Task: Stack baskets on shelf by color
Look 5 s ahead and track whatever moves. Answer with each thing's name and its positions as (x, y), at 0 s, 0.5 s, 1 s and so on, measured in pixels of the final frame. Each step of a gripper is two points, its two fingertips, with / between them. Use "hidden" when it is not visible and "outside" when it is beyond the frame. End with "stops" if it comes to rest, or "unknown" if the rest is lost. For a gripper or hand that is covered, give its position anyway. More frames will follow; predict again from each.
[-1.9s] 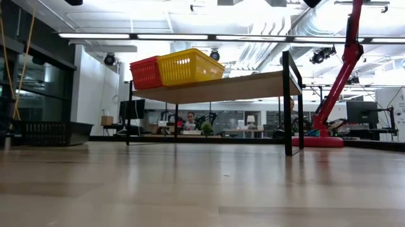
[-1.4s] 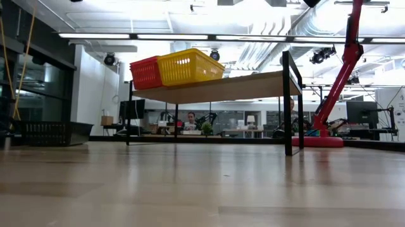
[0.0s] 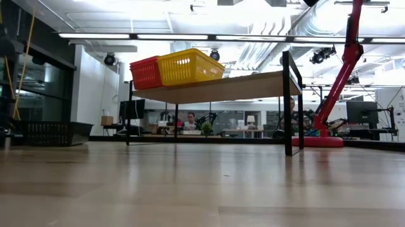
yellow plastic basket: hidden hidden (22, 52) (67, 46) (143, 36) (189, 31) (191, 35) (190, 43) (188, 50) (187, 57) (187, 58)
robot's left gripper: outside outside outside outside (171, 13)/(171, 13) (176, 31)/(176, 31) (177, 34)/(178, 33) (174, 36)/(180, 32) (175, 21)/(179, 18) (185, 29)/(185, 29) (184, 37)/(184, 37)

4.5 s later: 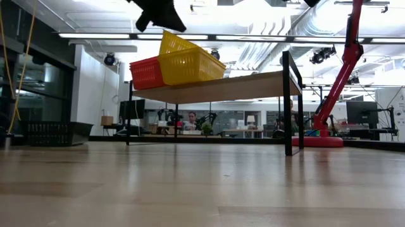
yellow plastic basket: (187, 57) (187, 58) (187, 58) (187, 57) (187, 57) (187, 58) (187, 58) (187, 53) (187, 44) (189, 31) (190, 27)
robot's left gripper: (185, 29)/(185, 29) (184, 37)/(184, 37) (183, 40)/(183, 40) (181, 39)/(181, 39) (174, 11)/(174, 9) (173, 15)/(169, 20) (180, 26)/(174, 40) (172, 41)/(169, 48) (171, 42)/(171, 43) (174, 16)/(174, 16) (177, 31)/(177, 31)

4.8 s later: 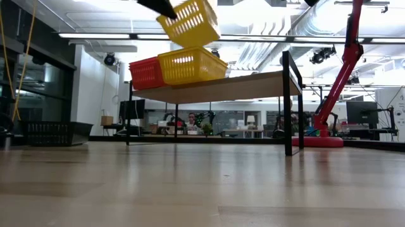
yellow plastic basket: (190, 23) (190, 33) (191, 43) (189, 56) (189, 56) (193, 61) (196, 64) stops
robot's left gripper: (176, 18)/(176, 18) (175, 42)/(175, 42) (175, 39)/(174, 39) (181, 16)/(178, 17) (170, 33)/(169, 33) (186, 61)/(186, 61) (183, 63)/(183, 63) (172, 25)/(172, 25) outside (92, 9)/(92, 9) (93, 6)/(93, 6)
robot's right gripper: outside outside outside outside outside (285, 0)/(285, 0) (285, 0)/(285, 0) (284, 0)/(284, 0) outside outside outside

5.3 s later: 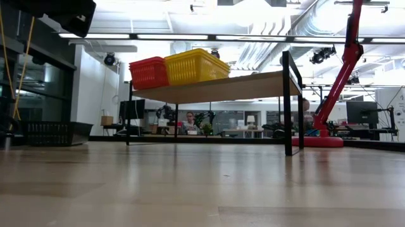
black plastic basket: hidden hidden hidden hidden hidden (243, 19) (249, 42) (248, 53) (246, 56) (245, 60) (245, 62)
robot's right gripper: outside outside outside outside outside (258, 37)/(258, 37) (262, 54)/(262, 54) (262, 56)/(262, 56) (262, 63)/(262, 63) (261, 63)/(263, 63) (277, 34)/(279, 36)

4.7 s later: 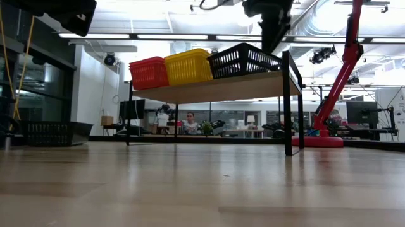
robot's right gripper: (264, 56)/(266, 56) (290, 47)/(290, 48) (284, 60)/(285, 61) (279, 62)/(279, 62) (290, 61)/(290, 61) (281, 70)/(281, 70) (284, 66)/(284, 66) (297, 42)/(297, 42) (312, 32)/(312, 32) (339, 55)/(339, 55) (315, 11)/(315, 11)

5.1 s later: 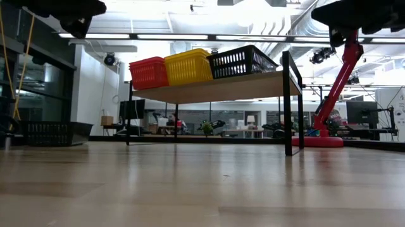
black plastic basket: (56, 134) (56, 134) (56, 134) (56, 134) (56, 134) (55, 134) (30, 122) (99, 55) (169, 1) (229, 5) (235, 23)
robot's left gripper: (104, 7)/(104, 7) (92, 68)/(86, 67) (67, 101)/(65, 107) (71, 107)/(72, 110) (59, 121)/(58, 126) (50, 128)/(50, 133) (33, 119)/(33, 119) outside outside outside (222, 21)/(222, 21)
robot's right gripper: (315, 14)/(315, 14) (317, 22)/(317, 22) (317, 22)/(317, 22) (317, 23)/(317, 23) (317, 23)/(317, 23) (317, 23)/(317, 23) (317, 23)/(317, 23) (316, 24)/(316, 24) (315, 25)/(315, 25) stops

